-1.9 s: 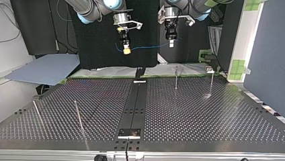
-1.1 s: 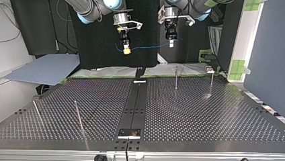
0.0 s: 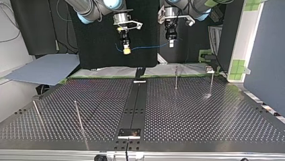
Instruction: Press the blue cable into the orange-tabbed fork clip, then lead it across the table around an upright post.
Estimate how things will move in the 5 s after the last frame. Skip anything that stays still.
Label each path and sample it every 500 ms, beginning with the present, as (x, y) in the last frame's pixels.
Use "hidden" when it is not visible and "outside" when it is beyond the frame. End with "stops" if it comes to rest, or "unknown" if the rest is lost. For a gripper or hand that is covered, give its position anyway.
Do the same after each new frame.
blue cable: (148, 47) (148, 47) (148, 47) (148, 47) (148, 47) (149, 46) (149, 45) (150, 44) (150, 44) (150, 51) (152, 56)
robot's left gripper: (172, 47) (172, 47) (172, 47) (172, 47) (172, 47) (171, 46) (171, 46) (175, 43) (176, 41) (175, 46) (177, 48)
robot's right gripper: (127, 51) (127, 51) (127, 51) (127, 51) (127, 51) (128, 51) (129, 47) (129, 47) (129, 47) (127, 58) (129, 63)

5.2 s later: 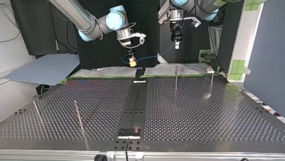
blue cable: (154, 56) (156, 52) (155, 55) (156, 58) (159, 61) (161, 62) (162, 64) (161, 66) (160, 69) (160, 71) (160, 72)
robot's left gripper: (177, 48) (178, 49) (175, 56) (177, 55) (180, 60) (186, 64) (186, 68) (185, 71) (185, 74) (187, 78) (188, 78)
robot's right gripper: (134, 63) (138, 58) (138, 59) (139, 64) (140, 64) (142, 65) (142, 67) (142, 69) (138, 70) (137, 74) (136, 74)

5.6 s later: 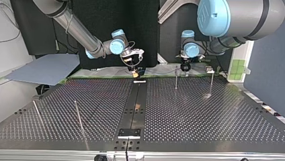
blue cable: (160, 73) (160, 72) (159, 71) (159, 71) (158, 70) (157, 70) (157, 70) (158, 70) (157, 70) (156, 70) (155, 70)
robot's left gripper: (185, 74) (184, 68) (183, 63) (183, 62) (181, 60) (178, 60) (179, 61) (180, 60) (180, 61) (176, 62) (173, 66)

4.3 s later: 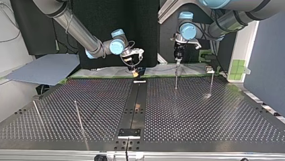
blue cable: (157, 70) (155, 70) (154, 70) (153, 70) (153, 70) (153, 70) (153, 70) (153, 71) (151, 73) (150, 77) (147, 82)
robot's left gripper: (178, 62) (174, 64) (173, 66) (170, 69) (170, 72) (171, 73) (171, 73) (171, 73) (168, 75) (167, 78) (165, 82)
robot's right gripper: (136, 73) (136, 73) (136, 73) (136, 73) (136, 73) (136, 73) (136, 73) (136, 73) (136, 76) (135, 81) (133, 87)

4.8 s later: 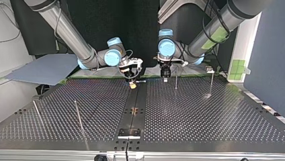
blue cable: (148, 80) (146, 84) (143, 88) (140, 91) (138, 95) (137, 99) (134, 103) (132, 107) (127, 111) (120, 116) (114, 120)
robot's left gripper: (166, 81) (162, 83) (160, 86) (157, 91) (155, 95) (153, 100) (151, 104) (149, 108) (146, 115) (140, 118) (137, 123)
robot's right gripper: (134, 84) (131, 90) (128, 95) (127, 98) (126, 101) (123, 105) (121, 108) (119, 112) (109, 119) (101, 121) (92, 124)

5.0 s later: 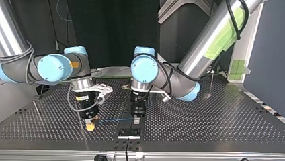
blue cable: (114, 120) (105, 123) (97, 127) (88, 126) (81, 125) (78, 123) (76, 121) (77, 118) (80, 117) (82, 117) (83, 117)
robot's left gripper: (137, 123) (131, 130) (121, 133) (111, 129) (105, 127) (102, 124) (103, 120) (103, 119) (103, 117) stops
robot's right gripper: (92, 124) (84, 127) (75, 129) (64, 129) (58, 128) (55, 127) (49, 126) (52, 120) (61, 109) (65, 105) (66, 105)

